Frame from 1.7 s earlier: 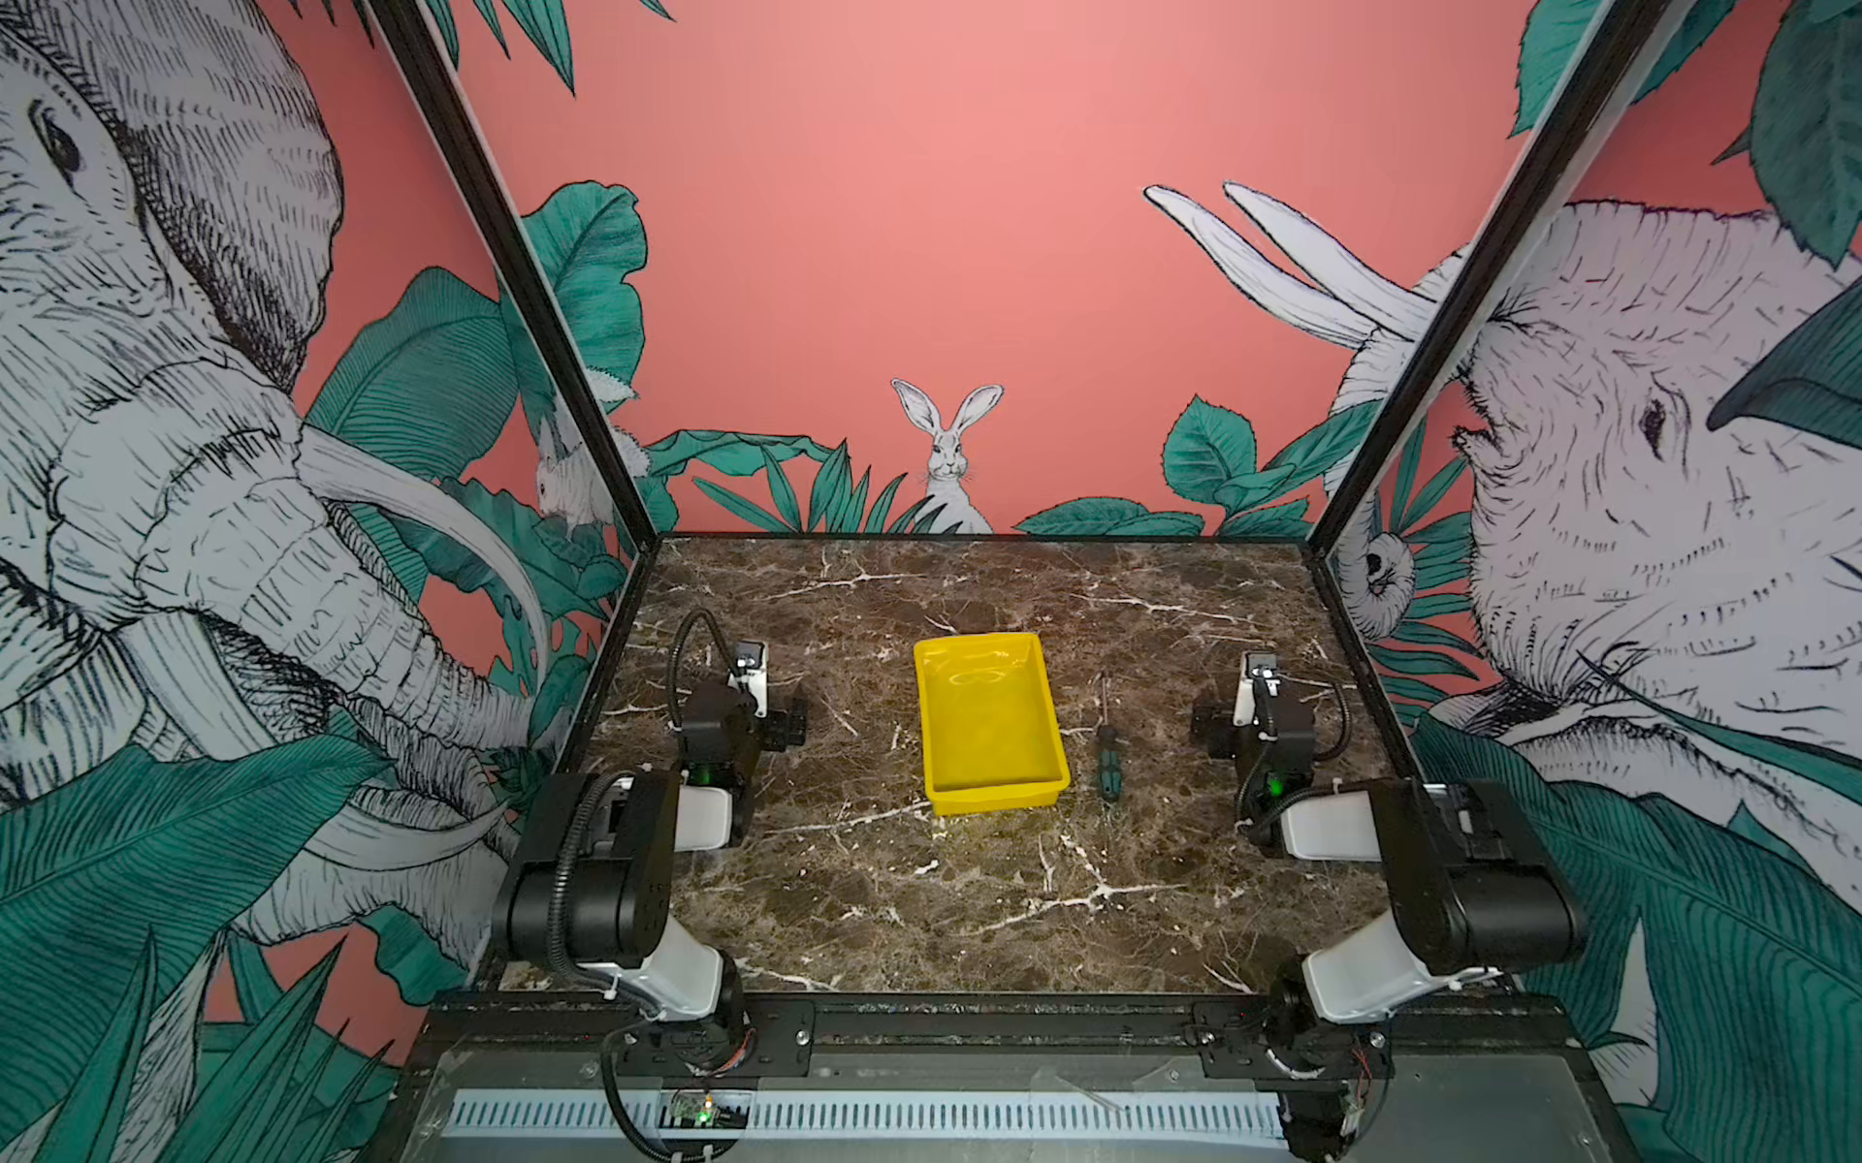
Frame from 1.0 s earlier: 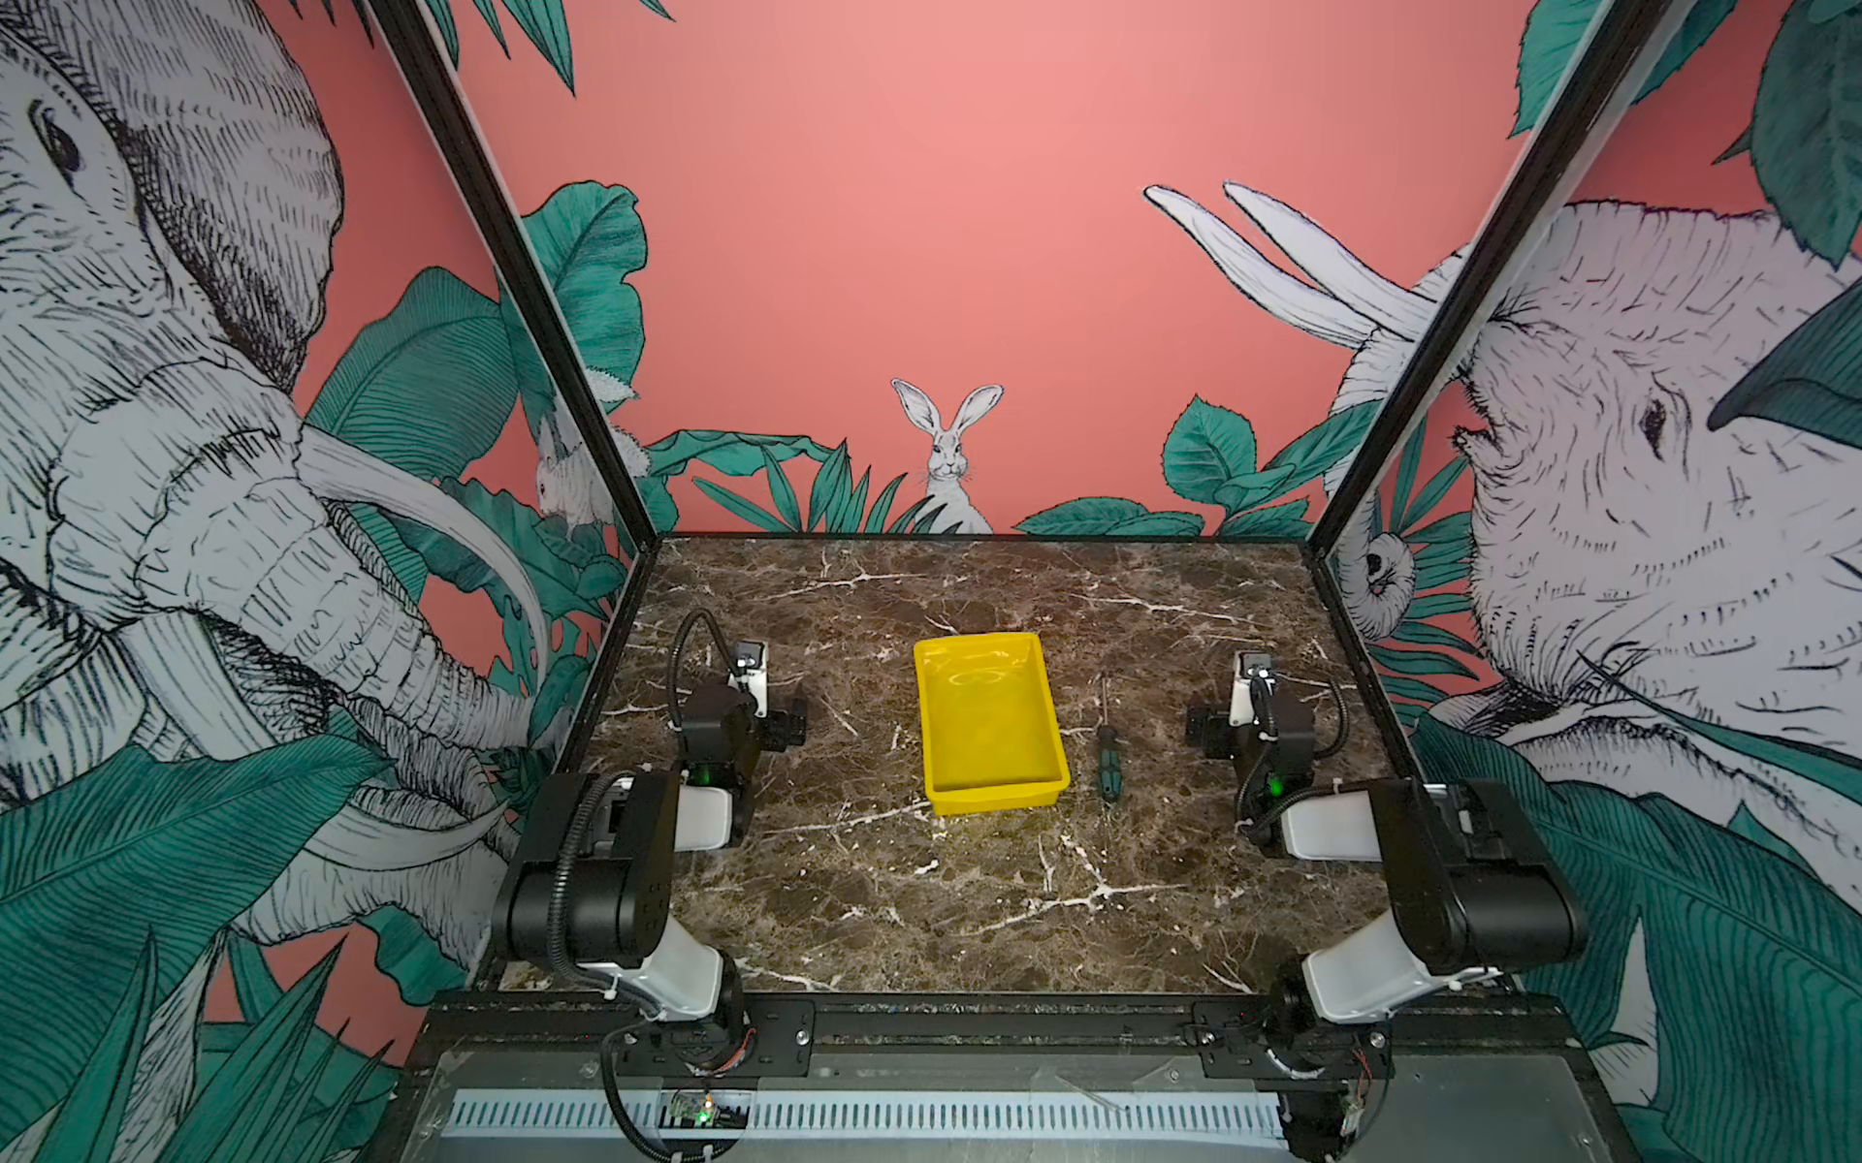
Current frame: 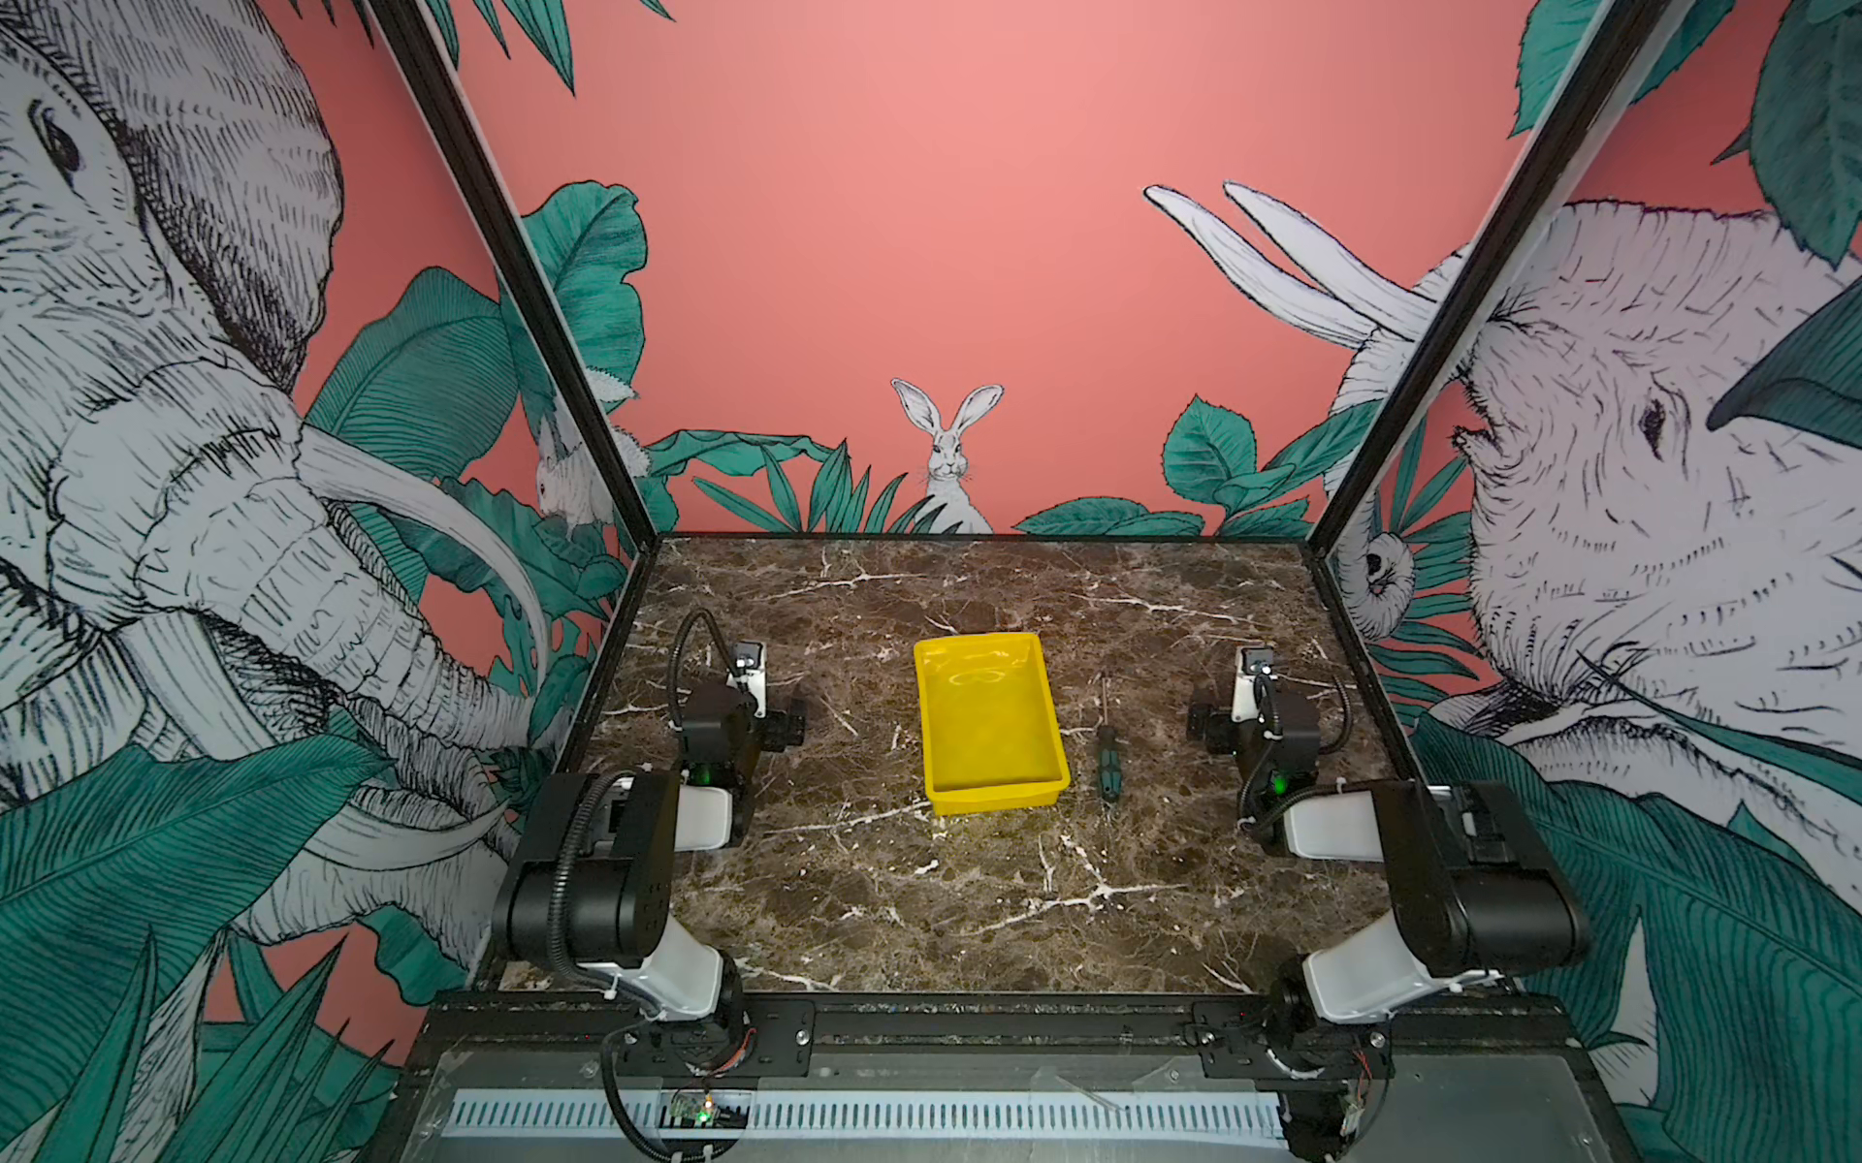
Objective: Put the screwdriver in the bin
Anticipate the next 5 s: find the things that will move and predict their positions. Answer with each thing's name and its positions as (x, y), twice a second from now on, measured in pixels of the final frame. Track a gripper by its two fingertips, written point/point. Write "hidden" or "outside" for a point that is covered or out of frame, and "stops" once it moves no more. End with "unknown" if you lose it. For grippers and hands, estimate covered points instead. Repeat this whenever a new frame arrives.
green-handled screwdriver: (1108, 747) (1108, 747) (1108, 747) (1108, 747) (1108, 747) (1108, 747) (1107, 747) (1111, 745) (1129, 738) (1139, 705) (1067, 680)
left gripper: (803, 707)/(800, 739) (809, 684)/(807, 721) (814, 662)/(814, 703) (807, 663)/(807, 709) (781, 704)/(782, 754) (764, 738)/(768, 789) (760, 751)/(766, 801) (759, 751)/(764, 801) (765, 744)/(768, 797) stops
right gripper: (1190, 709)/(1193, 741) (1168, 711)/(1170, 747) (1145, 712)/(1148, 753) (1114, 720)/(1118, 763) (1089, 734)/(1096, 775) (1091, 741)/(1101, 780) (1093, 756)/(1107, 782) (1103, 762)/(1120, 774) (1120, 756)/(1138, 768) (1128, 722)/(1148, 734) (1062, 700)/(1082, 703)

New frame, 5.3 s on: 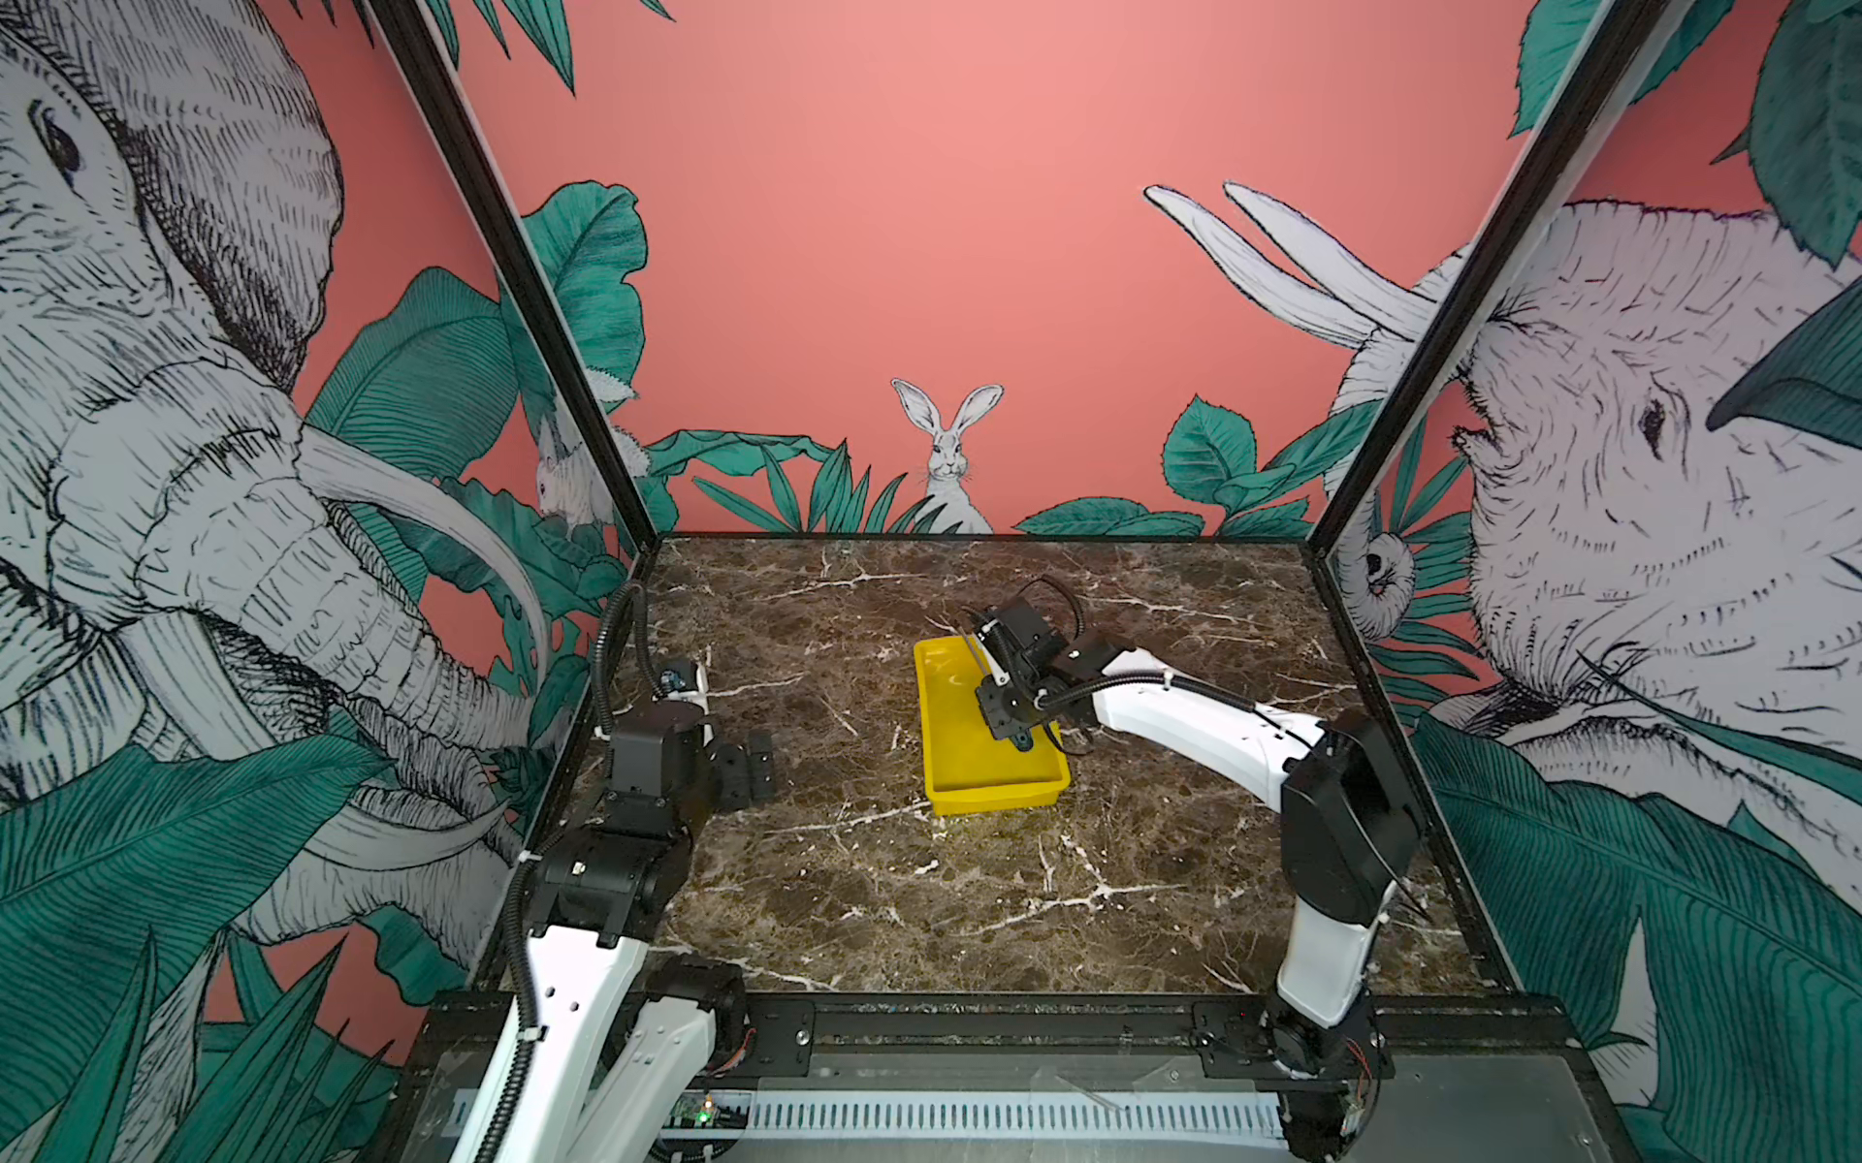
left gripper: (771, 741)/(774, 794) (771, 741)/(774, 794) (774, 741)/(774, 794) (774, 741)/(774, 794) (779, 736)/(779, 786) (772, 727)/(774, 774) (785, 724)/(785, 765) (800, 733)/(797, 768) (804, 724)/(801, 756) stops
right gripper: (998, 727)/(1018, 718) (983, 744)/(1004, 736) (988, 757)/(1009, 746) (984, 764)/(1012, 745) (986, 748)/(1007, 725) (1098, 639)/(1105, 678) (1163, 672)/(1168, 713) (1165, 724)/(1171, 756) (1175, 721)/(1179, 753) stops

